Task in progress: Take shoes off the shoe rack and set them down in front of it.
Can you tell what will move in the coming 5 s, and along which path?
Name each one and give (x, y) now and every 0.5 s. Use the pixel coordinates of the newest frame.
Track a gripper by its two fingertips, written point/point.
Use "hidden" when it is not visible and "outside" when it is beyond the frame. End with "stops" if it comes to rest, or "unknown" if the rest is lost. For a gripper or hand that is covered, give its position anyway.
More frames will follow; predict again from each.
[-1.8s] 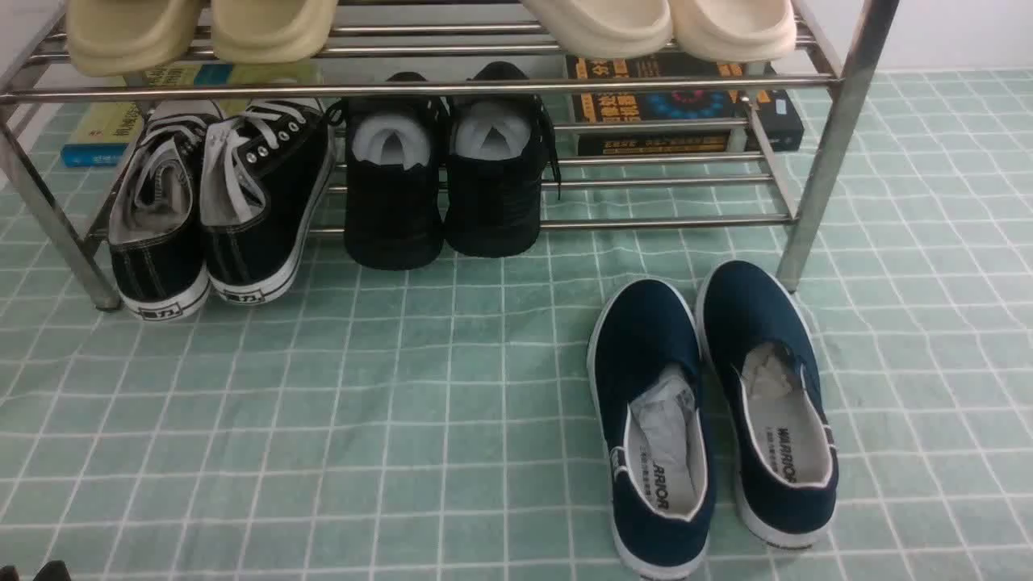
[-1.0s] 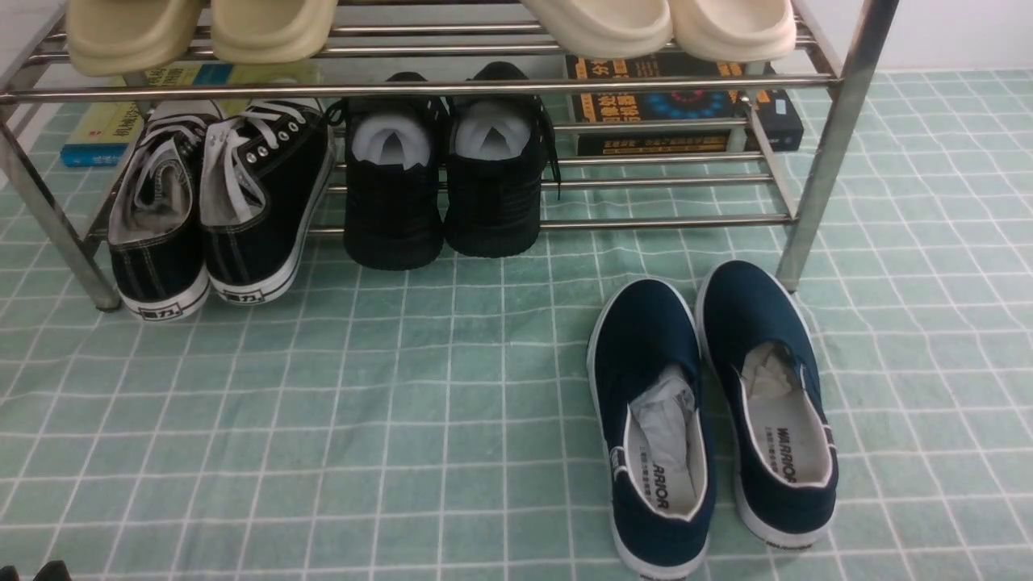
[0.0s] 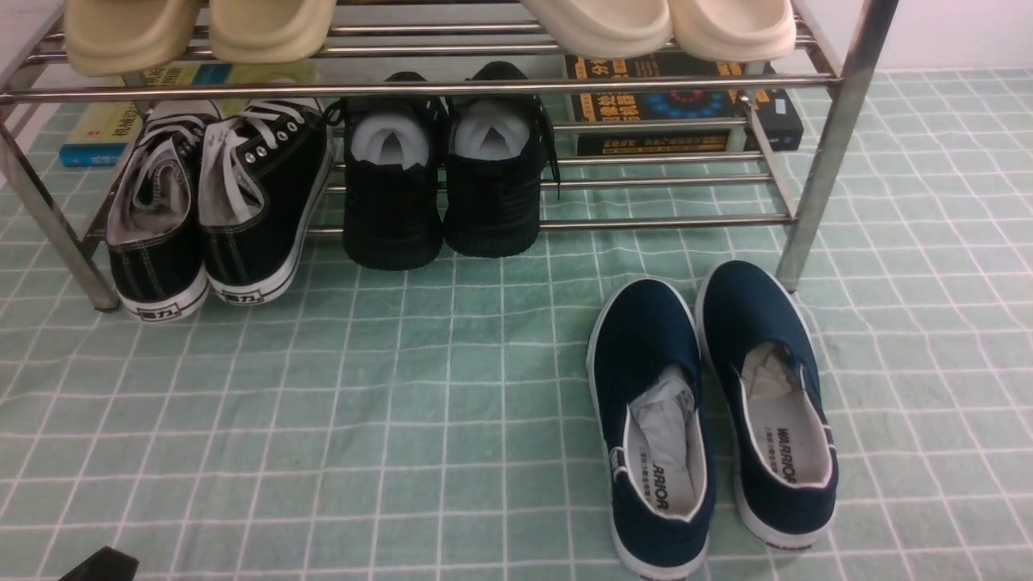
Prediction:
black knit sneaker: (394, 173) (394, 173) (394, 173) (394, 173) (394, 173) (395, 172) (399, 178) (402, 195) (310, 304) (384, 416) (384, 403)
robot's left gripper: outside/(105, 567) (24, 517)/(24, 517) (99, 346)/(128, 331) (309, 208)/(363, 156) (321, 185)/(361, 129) (337, 215)/(373, 165) (361, 196)/(363, 193) (376, 178)/(378, 176) (251, 260)/(255, 259) (322, 368)/(326, 367) (331, 375)/(335, 373)

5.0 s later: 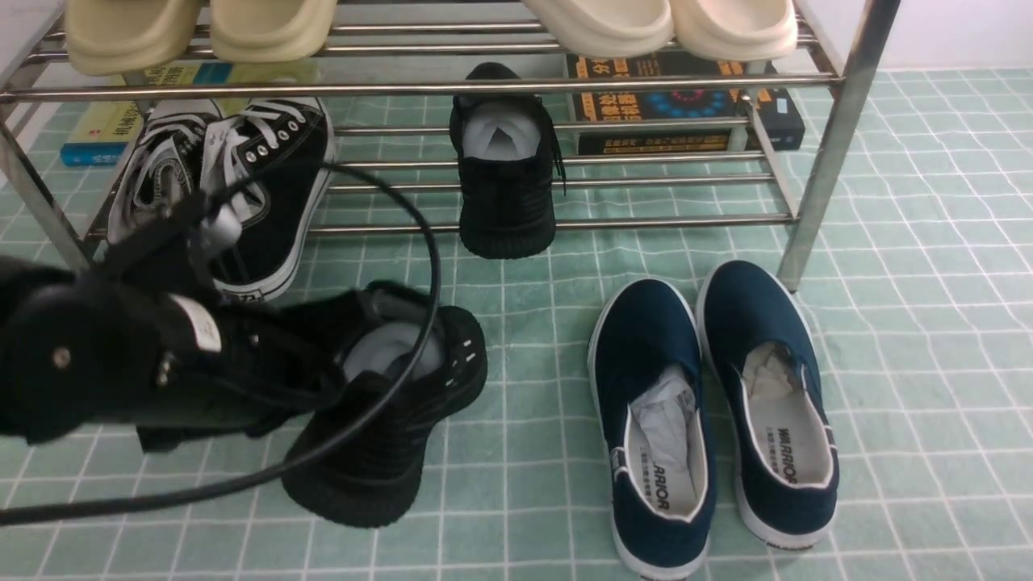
black knit sneaker: (384, 403) (395, 382) (400, 398) (400, 413) (395, 421) stops
robot's left gripper: (331, 375)/(335, 373) (340, 369)/(344, 366) (349, 387)/(353, 383) (311, 490)/(351, 466) (241, 409)/(283, 391) outside (136, 473)/(136, 473) (187, 433)/(188, 434) (162, 461)/(164, 461) stops
robot's right gripper: outside outside outside outside outside outside outside outside (806, 437)/(807, 437) (558, 251)/(594, 251) (501, 150)/(566, 167)

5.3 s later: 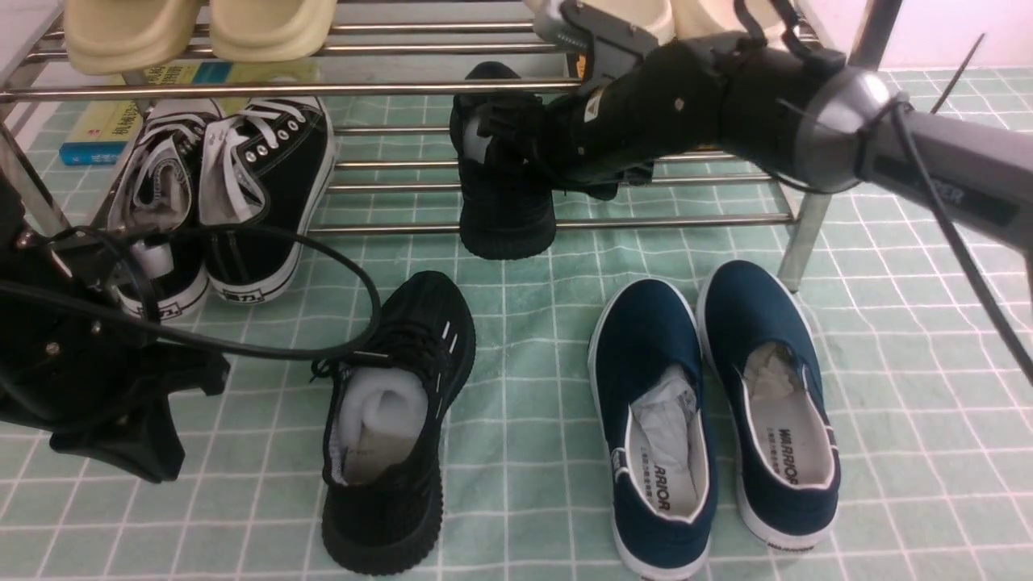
black knit sneaker: (505, 165) (535, 208) (567, 282) (569, 310) (553, 289) (531, 339) (508, 397) (525, 436) stops
robot's left gripper: (166, 465)/(169, 464) (165, 463)/(170, 463) (159, 463)/(165, 462) (155, 464)/(162, 463) (153, 469)/(161, 468) (150, 474)/(161, 472) (148, 476)/(161, 474) (145, 467)/(160, 465) (31, 404)/(52, 402) outside outside/(77, 240)
robot's right gripper: (490, 160)/(548, 179) (541, 197)/(551, 199) (648, 257)/(660, 257) (551, 256)/(564, 258) (587, 220)/(599, 224) (508, 330)/(520, 333) (492, 407)/(507, 409) (506, 434)/(561, 430) (495, 275)/(522, 265) (936, 282)/(936, 282) outside

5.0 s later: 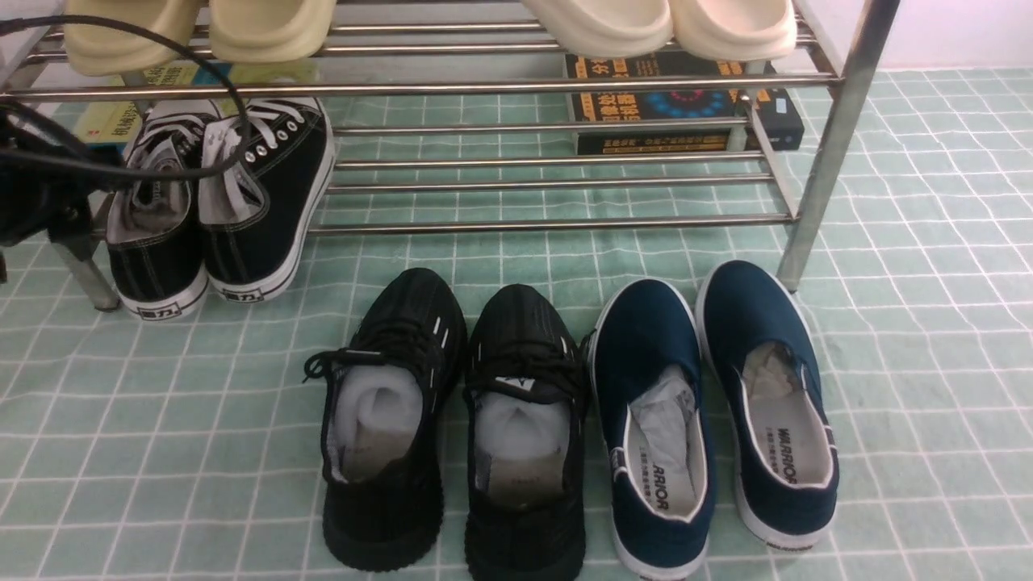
black and white canvas sneaker: (165, 208) (165, 208) (150, 229) (100, 288) (74, 388) (95, 428) (95, 422) (90, 436) stops
robot's left gripper: outside/(77, 240) (79, 251)/(140, 237) (124, 261)/(126, 260) (1, 260)/(5, 260) outside outside (15, 465)/(19, 464) outside outside outside outside
robot's right gripper: outside outside outside outside outside outside outside outside (604, 538)/(613, 528) (264, 275)/(315, 262) (291, 234)/(350, 240)

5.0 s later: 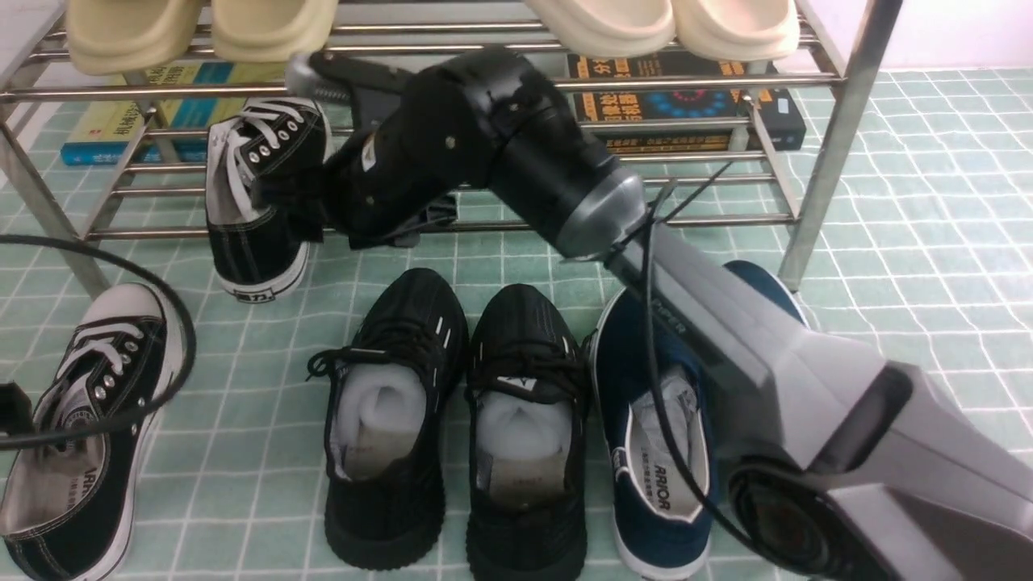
black and white canvas sneaker: (265, 195) (265, 195) (265, 195) (264, 195) (262, 195) (262, 199) (272, 212) (274, 190) (121, 283) (71, 324) (250, 319)
robot's right gripper: (291, 234)/(350, 240) (253, 196)/(308, 214) (272, 205)/(326, 219) (243, 183)/(295, 205) (267, 222)/(318, 238) (305, 240)/(315, 242) (319, 222)/(331, 223) (324, 171)/(332, 171) (174, 257)/(183, 257) (139, 282)/(148, 281) (187, 256)/(196, 254)

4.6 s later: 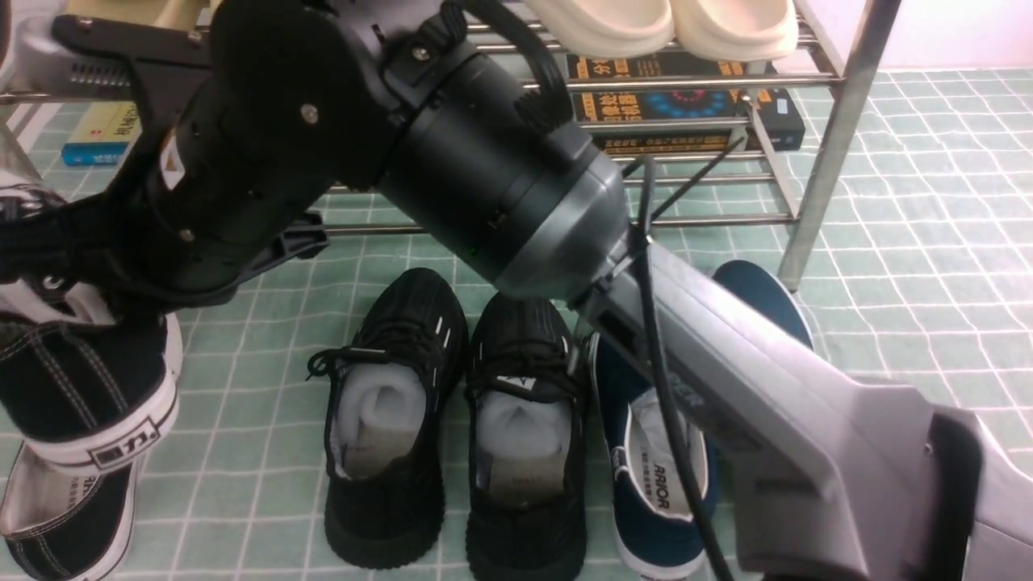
black and white canvas sneaker: (68, 328) (278, 318) (342, 329) (279, 358) (226, 387) (235, 408) (245, 430) stops
robot's right gripper: (126, 289)/(135, 289) (236, 252)/(245, 250) (354, 311)/(362, 312) (280, 340)/(287, 342) (267, 396)/(274, 398) (233, 401)/(267, 412) (299, 316)/(369, 313) (739, 73)/(739, 73) outside (930, 427)/(931, 425) (931, 425)/(933, 422)

